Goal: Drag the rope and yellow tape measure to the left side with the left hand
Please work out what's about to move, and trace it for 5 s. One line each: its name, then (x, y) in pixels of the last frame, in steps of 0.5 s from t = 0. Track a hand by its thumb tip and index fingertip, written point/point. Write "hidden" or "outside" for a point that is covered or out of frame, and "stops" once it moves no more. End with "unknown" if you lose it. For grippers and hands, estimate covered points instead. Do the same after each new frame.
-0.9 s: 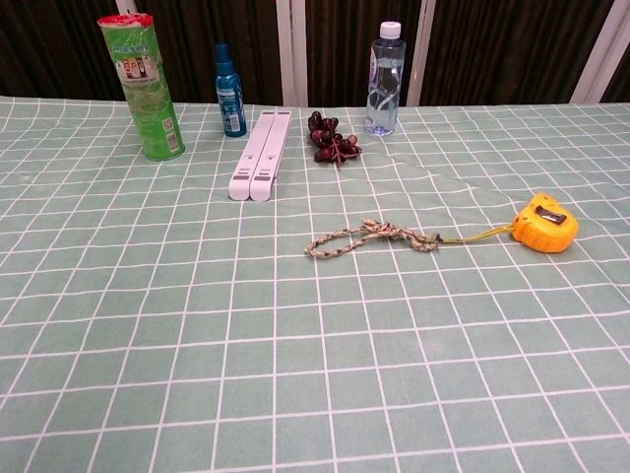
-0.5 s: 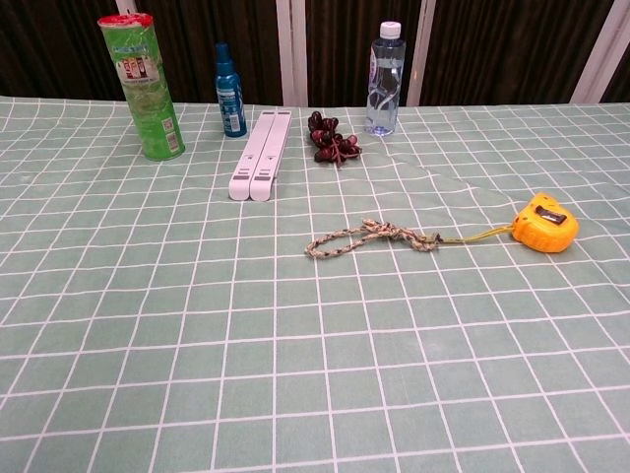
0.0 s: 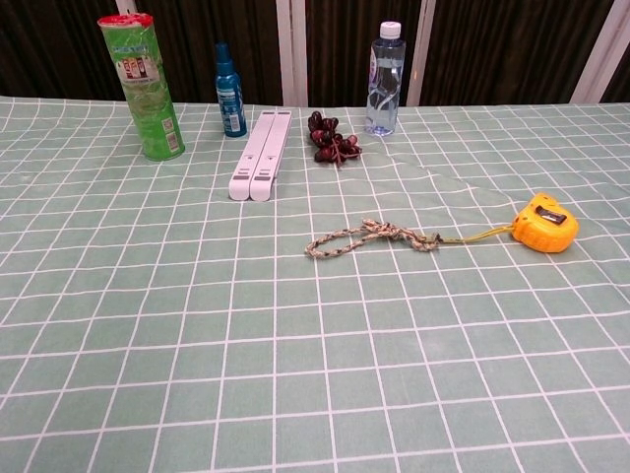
yellow tape measure: (544, 224) (544, 224) (544, 224) (544, 224) (544, 224) (544, 224) (544, 224) (544, 224) (544, 224) (544, 224) (500, 223)
knotted braided rope: (374, 237) (374, 237) (374, 237) (374, 237) (374, 237) (374, 237) (374, 237) (374, 237) (377, 234) (381, 217) (342, 164)
left robot hand: outside (0, 148)/(27, 122) (171, 194)/(188, 156) (267, 238)/(278, 212) (297, 251)/(303, 234) (312, 258)/(316, 247) (310, 259)/(314, 247) (311, 258)/(314, 248) (314, 247)/(317, 239) (317, 202)/(321, 195) (276, 126)/(282, 118)

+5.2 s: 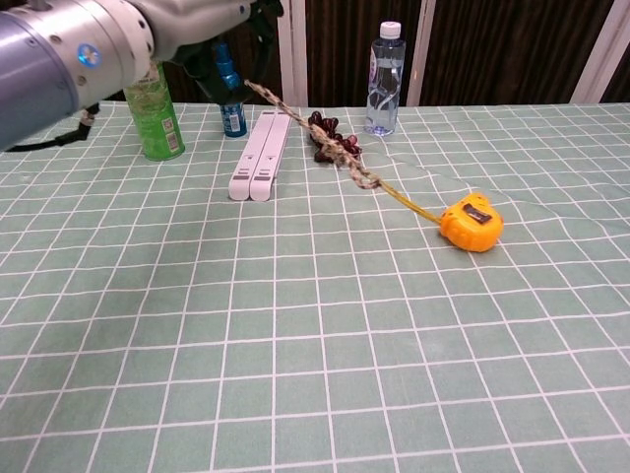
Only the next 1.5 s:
yellow tape measure: (471, 223) (360, 223) (183, 218) (98, 226)
knotted braided rope: (317, 135) (209, 92) (30, 73) hidden
left robot hand: (250, 91)/(256, 82) (141, 26)/(147, 14) outside outside

